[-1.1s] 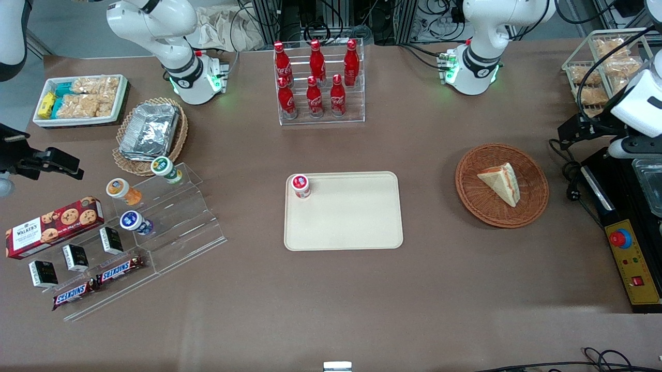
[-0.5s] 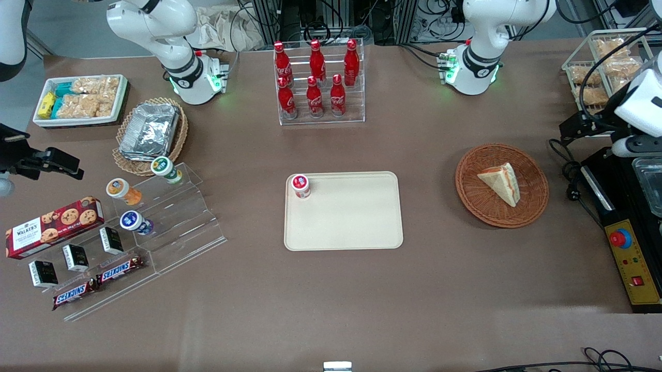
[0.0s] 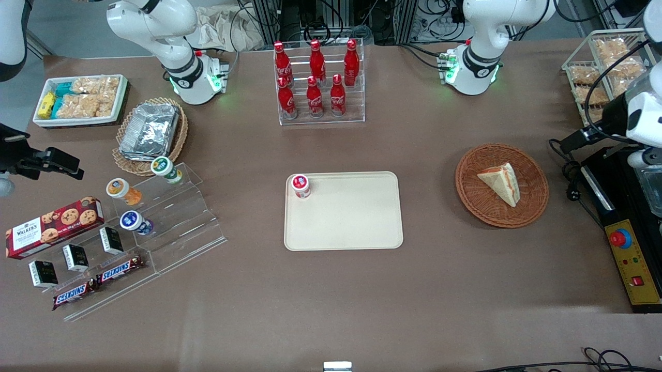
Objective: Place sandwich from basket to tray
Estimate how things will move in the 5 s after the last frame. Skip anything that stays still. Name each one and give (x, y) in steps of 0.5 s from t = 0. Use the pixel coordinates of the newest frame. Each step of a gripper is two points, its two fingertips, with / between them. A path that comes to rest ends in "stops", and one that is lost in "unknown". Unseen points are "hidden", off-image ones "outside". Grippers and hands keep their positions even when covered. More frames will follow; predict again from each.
triangular sandwich: (502, 183) (502, 183) (502, 183) (502, 183) (502, 183) (502, 183) (504, 182) (500, 184) (482, 187) (465, 190) (438, 195)
gripper: (563, 151)/(598, 137) (538, 154)/(564, 137) (519, 164)/(540, 146) (508, 174)/(527, 157) (502, 177)/(520, 159) (497, 179)/(515, 163) (499, 177)/(506, 171) (503, 175)/(508, 171) (520, 168)/(527, 164) (476, 170)/(485, 168) (423, 171)/(432, 171)

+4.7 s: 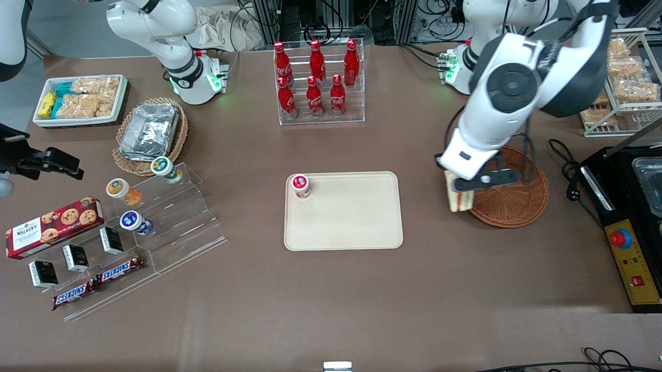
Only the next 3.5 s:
triangular sandwich: (458, 191) (426, 198) (393, 204) (386, 208) stops
gripper: (453, 170)/(462, 168) (410, 173)/(419, 173) (387, 185)/(395, 185) (383, 197)/(390, 198) (381, 201)/(389, 201) (372, 204)/(399, 204) (385, 203)/(417, 198) (457, 175)/(493, 160)

